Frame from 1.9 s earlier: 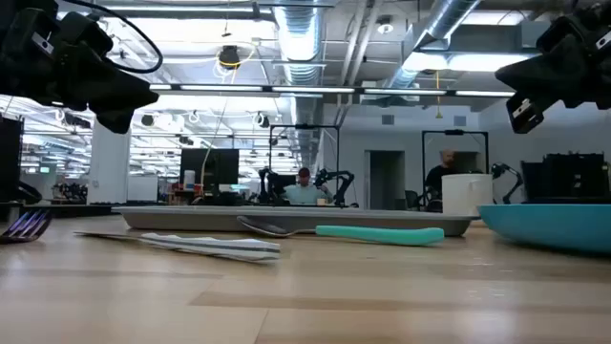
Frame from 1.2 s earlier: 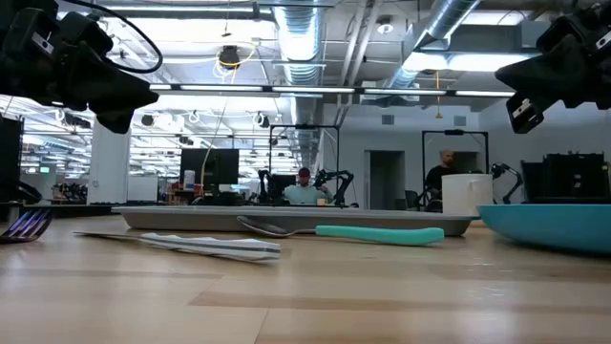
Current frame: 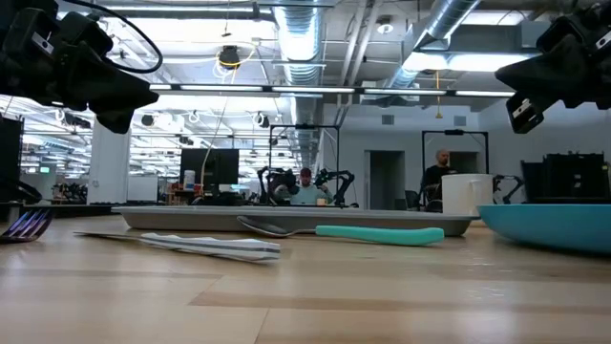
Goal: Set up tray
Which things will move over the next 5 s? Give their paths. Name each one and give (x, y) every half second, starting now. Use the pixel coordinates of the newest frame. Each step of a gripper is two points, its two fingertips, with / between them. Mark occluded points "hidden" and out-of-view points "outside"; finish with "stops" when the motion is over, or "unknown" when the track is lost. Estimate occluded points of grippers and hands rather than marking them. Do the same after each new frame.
robot's right gripper: (497, 77)/(497, 77) (497, 77)/(497, 77) (489, 77)/(489, 77) (481, 55)/(481, 55) (473, 52)/(473, 52) (418, 11)/(418, 11) (433, 109)/(433, 109) (470, 158)/(470, 158) (467, 168)/(485, 164) (466, 192)/(486, 186) (471, 192)/(476, 190)

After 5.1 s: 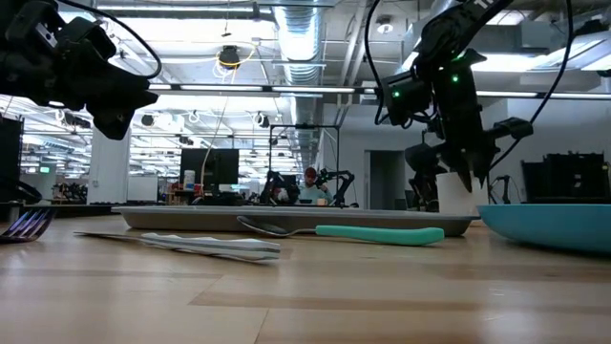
white mug: (463, 196) (459, 185) (390, 157) (385, 180) (383, 189) (382, 192) stops
robot's right gripper: (471, 191)/(476, 190) (467, 178)/(472, 177) (400, 150)/(405, 150) (393, 177)/(398, 177) (393, 183)/(398, 182) (392, 183)/(397, 182) (392, 190)/(397, 189) (387, 190)/(401, 189) (374, 163)/(394, 160) (386, 105)/(405, 108) (506, 104)/(530, 108)

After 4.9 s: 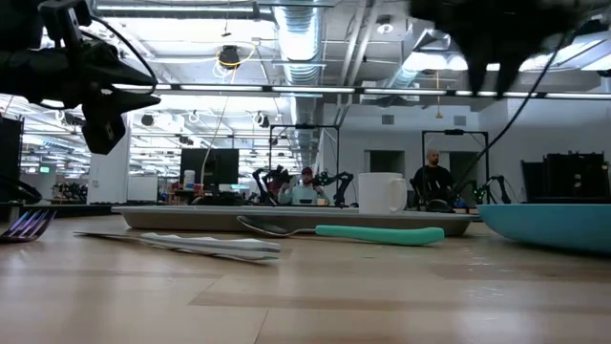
teal plate: (584, 227) (584, 227) (584, 227) (584, 227) (584, 227) (584, 227) (584, 227) (581, 198) (529, 181) (462, 162) (407, 161)
robot's right gripper: (480, 100)/(501, 103) outside outside (525, 136)/(555, 144) (494, 187)/(522, 194) (492, 216)/(520, 221) (511, 218)/(512, 219) (505, 189)/(506, 189) (444, 134)/(444, 134) (384, 105)/(384, 105) (358, 111)/(358, 111)

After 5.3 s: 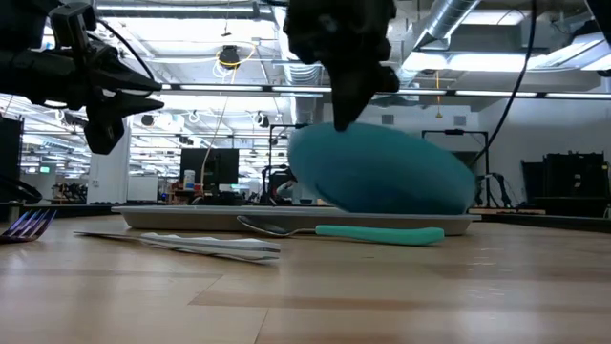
teal plate: (381, 172) (371, 180) (366, 201) (365, 208) stops
robot's right gripper: (340, 131)/(340, 131) (323, 142)/(323, 142) (313, 187)/(313, 187) (310, 194)/(315, 195) (280, 119)/(294, 128) (419, 35)/(429, 48) outside outside outside outside outside

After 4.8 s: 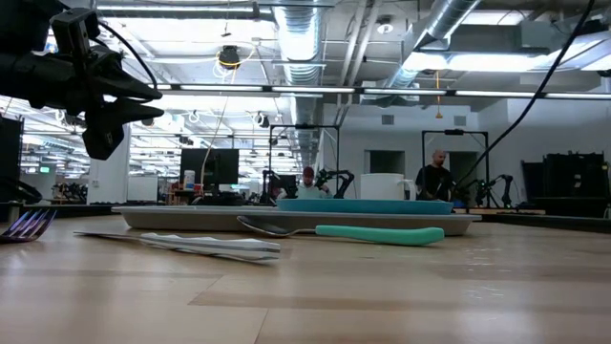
pink bowl: hidden (483, 84) (367, 129) (355, 175) (357, 185) (363, 186) stops
robot's left gripper: (163, 112)/(161, 100) (163, 112)/(161, 100) (163, 113)/(161, 100) (163, 116)/(162, 103) (163, 117)/(162, 105) (163, 117)/(162, 105) (163, 117)/(162, 105) (163, 117)/(162, 105) (163, 118)/(163, 106) (168, 112)/(169, 98) (174, 76)/(172, 62)
robot's right gripper: outside (544, 87)/(545, 87) (391, 128)/(391, 128) (389, 172)/(389, 172) (391, 187)/(393, 188) (398, 186)/(400, 186) (396, 186)/(408, 186) (363, 112)/(376, 118) outside outside (469, 11)/(467, 39)

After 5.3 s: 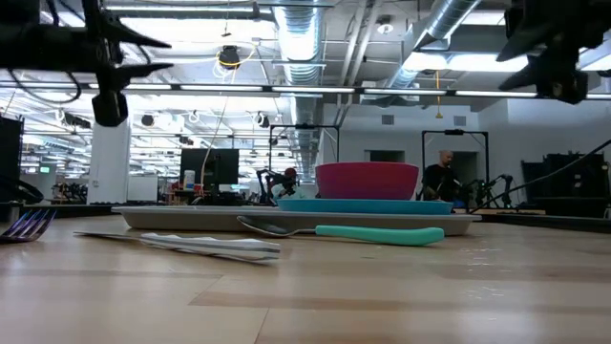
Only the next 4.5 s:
robot's left gripper: (174, 61)/(172, 47) (127, 68)/(128, 62) outside outside outside outside outside outside outside outside
robot's right gripper: (498, 64)/(501, 88) (506, 77)/(510, 98) (515, 82)/(518, 103) (518, 82)/(520, 102) stops

